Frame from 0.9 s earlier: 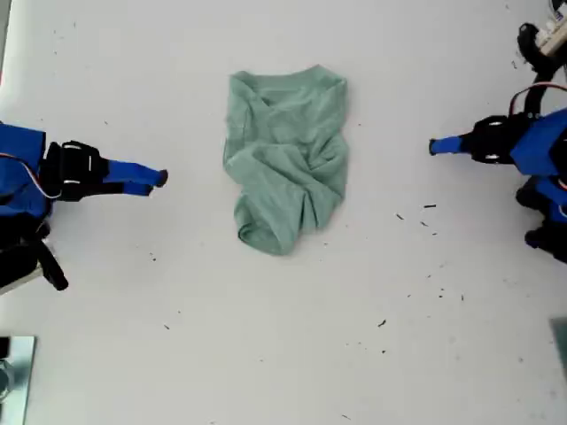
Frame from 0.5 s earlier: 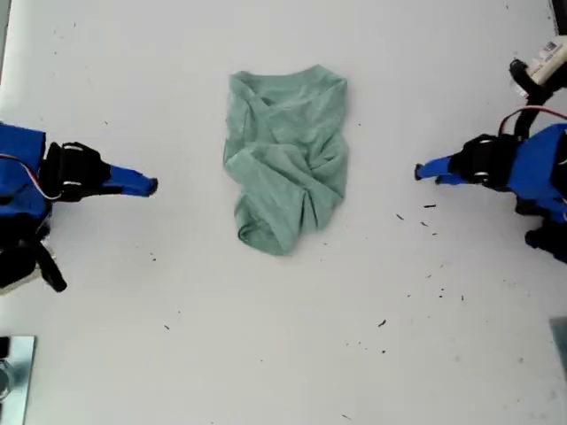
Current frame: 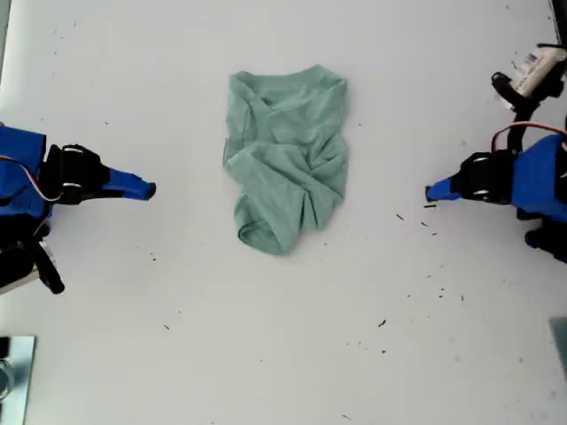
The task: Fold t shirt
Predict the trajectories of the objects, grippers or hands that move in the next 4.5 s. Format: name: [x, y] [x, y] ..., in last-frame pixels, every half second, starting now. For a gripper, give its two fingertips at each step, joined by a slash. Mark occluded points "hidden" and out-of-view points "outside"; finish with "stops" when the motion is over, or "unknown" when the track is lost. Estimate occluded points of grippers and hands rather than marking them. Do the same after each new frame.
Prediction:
green t-shirt: [286, 154] [286, 154] [286, 154] [286, 155] [289, 173] [296, 217] [307, 214] [312, 201] stops
robot's left gripper: [157, 195]/[157, 195] [154, 203]/[154, 203] [216, 225]/[185, 216] [246, 223]/[219, 214] [267, 231]/[266, 231] [264, 309]/[264, 309] [277, 257]/[276, 257] [269, 167]/[236, 163] [196, 152]/[172, 155] [154, 214]/[153, 215]
robot's right gripper: [426, 191]/[428, 192] [400, 189]/[403, 189] [337, 203]/[372, 193] [300, 220]/[334, 207] [305, 232]/[309, 231] [317, 292]/[320, 289] [328, 248]/[332, 246] [392, 155]/[418, 157] [432, 169]/[448, 170] [431, 189]/[444, 191]

